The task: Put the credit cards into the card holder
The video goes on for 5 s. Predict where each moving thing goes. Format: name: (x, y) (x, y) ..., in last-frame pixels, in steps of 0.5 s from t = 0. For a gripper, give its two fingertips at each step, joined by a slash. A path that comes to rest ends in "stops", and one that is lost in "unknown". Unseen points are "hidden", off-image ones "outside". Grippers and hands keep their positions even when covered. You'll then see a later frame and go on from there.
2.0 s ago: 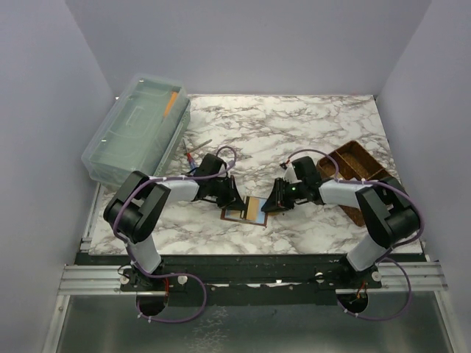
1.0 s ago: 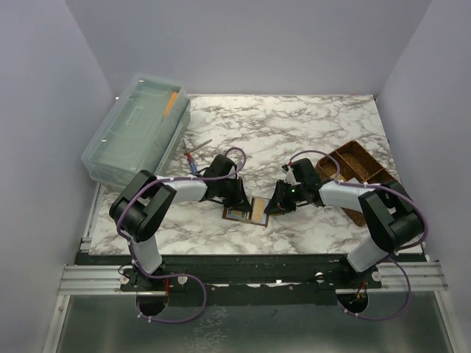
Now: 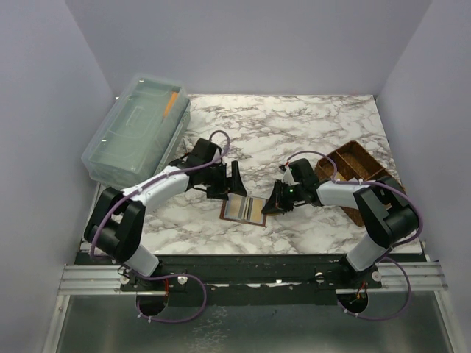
brown leather card holder: (244, 210) (244, 210) (249, 210) (255, 210) (257, 209) stops
robot's left gripper: (229, 198)/(246, 194) (219, 205)/(237, 199) (229, 202)/(243, 194) (249, 205)/(260, 200) (255, 208)/(259, 206) (256, 212)/(256, 212) stops
robot's right gripper: (263, 211)/(263, 211) (263, 211)/(263, 211) (261, 211)/(261, 211) (266, 211)/(269, 212) (277, 210)/(283, 212) (279, 210)/(280, 211) (279, 210)/(279, 210) (270, 206)/(270, 206) (266, 207)/(266, 207) (263, 209)/(263, 209) (261, 209)/(261, 209)

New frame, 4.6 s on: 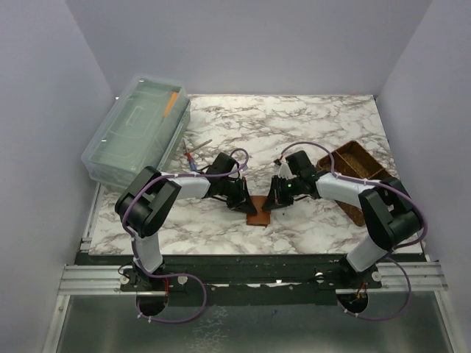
robot's left gripper: (256, 212)/(256, 212) (256, 212)/(256, 212) (256, 213)/(256, 213) (258, 210)/(258, 210) (262, 204)/(262, 204) (260, 208)/(260, 208) stops
robot's right gripper: (263, 209)/(263, 209) (261, 211)/(261, 211) (257, 213)/(257, 213) (259, 203)/(264, 205) (259, 198)/(268, 200) (269, 201)/(275, 201) (271, 203)/(275, 204) (273, 204)/(277, 205) (276, 205)/(276, 205) (270, 205)/(270, 205) (268, 206)/(268, 206)

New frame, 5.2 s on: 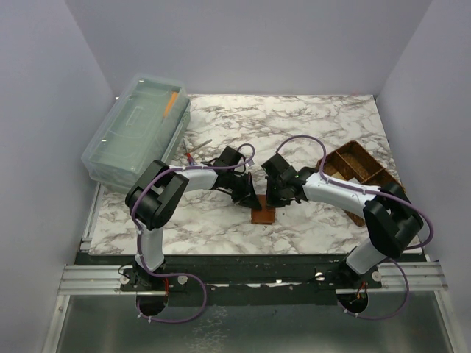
brown leather card holder: (263, 210) (263, 210) (263, 210) (263, 210) (263, 210) (267, 209) (267, 208) (253, 209) (243, 210) (243, 210) (250, 198)
robot's left gripper: (260, 208)/(260, 208) (260, 208)/(260, 208) (260, 208)/(260, 208) (260, 208)/(260, 208) (259, 207)/(259, 207) (256, 183)/(256, 183) (248, 182)/(248, 182) (246, 185)/(246, 185) (238, 176)/(240, 176) (231, 169)/(236, 169) (222, 165)/(230, 164)
robot's right gripper: (268, 206)/(268, 206) (267, 207)/(267, 207) (265, 207)/(265, 207) (264, 208)/(264, 208) (263, 209)/(263, 209) (266, 194)/(271, 197) (268, 202)/(280, 205) (265, 207)/(273, 209) (247, 202)/(258, 204) (242, 208)/(259, 208) (247, 196)/(258, 196)

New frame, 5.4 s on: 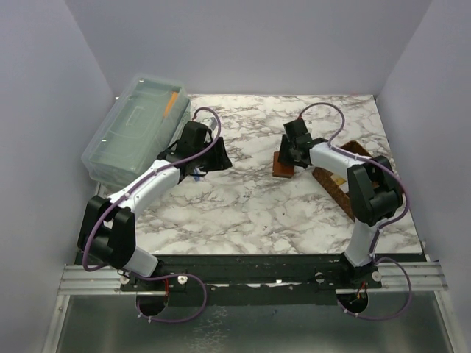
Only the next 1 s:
robot's left gripper: (221, 165)/(231, 165) (223, 139)/(242, 139) (203, 102)/(227, 106)
robot's right gripper: (281, 160)/(295, 163) (292, 124)/(319, 126) (335, 108)/(366, 108)

